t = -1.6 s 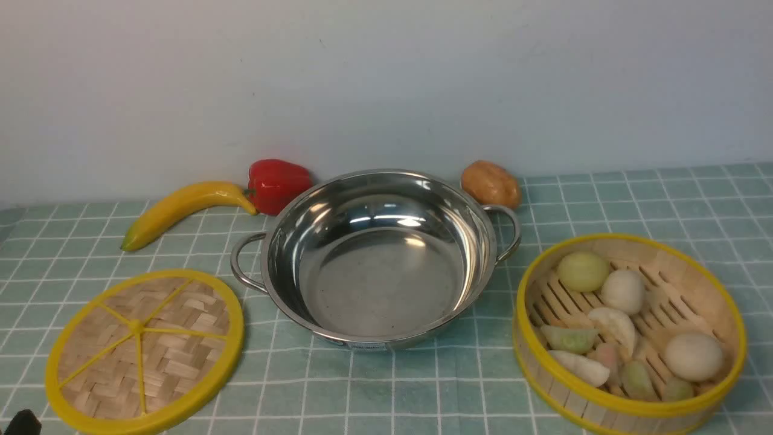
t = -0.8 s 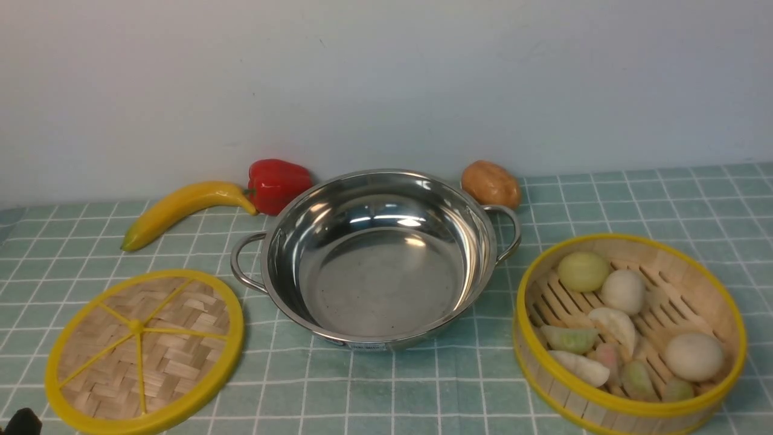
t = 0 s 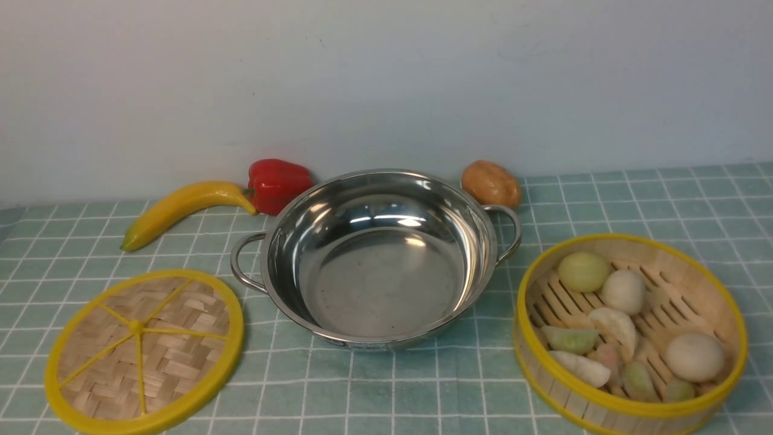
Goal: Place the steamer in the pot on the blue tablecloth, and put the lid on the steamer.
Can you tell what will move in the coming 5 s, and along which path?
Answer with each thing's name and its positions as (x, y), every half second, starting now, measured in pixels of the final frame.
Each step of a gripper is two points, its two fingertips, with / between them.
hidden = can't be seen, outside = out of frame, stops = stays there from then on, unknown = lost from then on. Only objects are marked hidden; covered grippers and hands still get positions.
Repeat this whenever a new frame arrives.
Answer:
yellow-rimmed bamboo steamer with dumplings: (630, 335) (630, 335) (630, 335) (630, 335) (638, 338) (592, 266) (508, 175) (422, 220) (379, 246) (376, 255) (377, 257)
robot's left gripper: outside outside (48, 315)/(82, 313) (92, 345)/(122, 344) (92, 345)/(122, 344) (93, 345)/(122, 344) (93, 345)/(122, 344) (93, 345)/(122, 344) (93, 345)/(123, 343) (93, 344)/(123, 343) (95, 324)/(125, 323)
robot's right gripper: outside outside outside (733, 306)/(758, 310) (720, 326)/(734, 328) (761, 273)/(768, 273) (551, 146)/(557, 145) (457, 189)/(462, 188) (456, 217)/(461, 216) (446, 229)/(452, 228) (439, 210)/(464, 207)

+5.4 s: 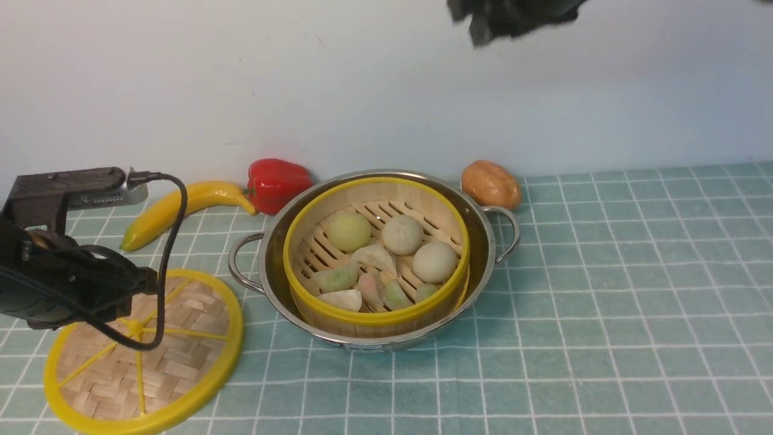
yellow-rimmed woven bamboo lid: (145, 352) (145, 352) (136, 353) (128, 322) (260, 150) (361, 219) (371, 237) (373, 240) (376, 244) stops
robot's left gripper: (104, 308)/(132, 305) (108, 315)/(135, 312) (128, 327)/(152, 324) (65, 304)/(80, 305) (241, 117)/(255, 121) (360, 190)/(371, 196) (369, 203)/(380, 209) (370, 206)/(381, 212) (375, 211)/(386, 216) (371, 217)/(382, 223) (369, 211)/(386, 219)
robot's right gripper: (482, 26)/(515, 21) outside outside outside outside outside outside outside outside stops

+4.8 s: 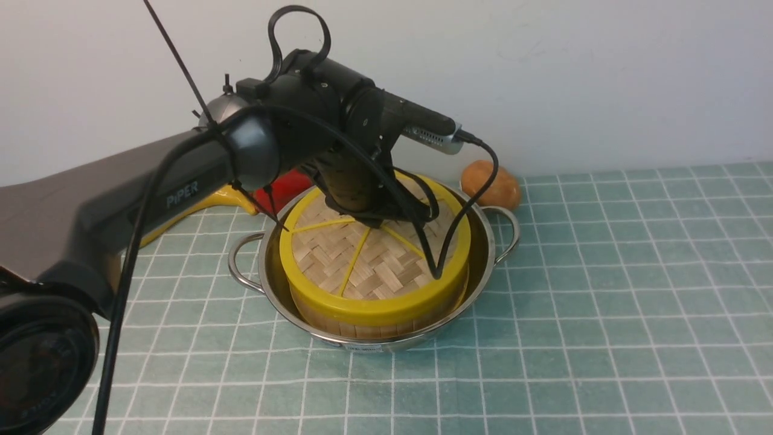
robot's left gripper: (371, 217)/(382, 222) (347, 112)/(398, 133) outside/(299, 3) (216, 268)/(216, 268) (222, 340)/(222, 340) (160, 307)/(163, 308) outside outside stops

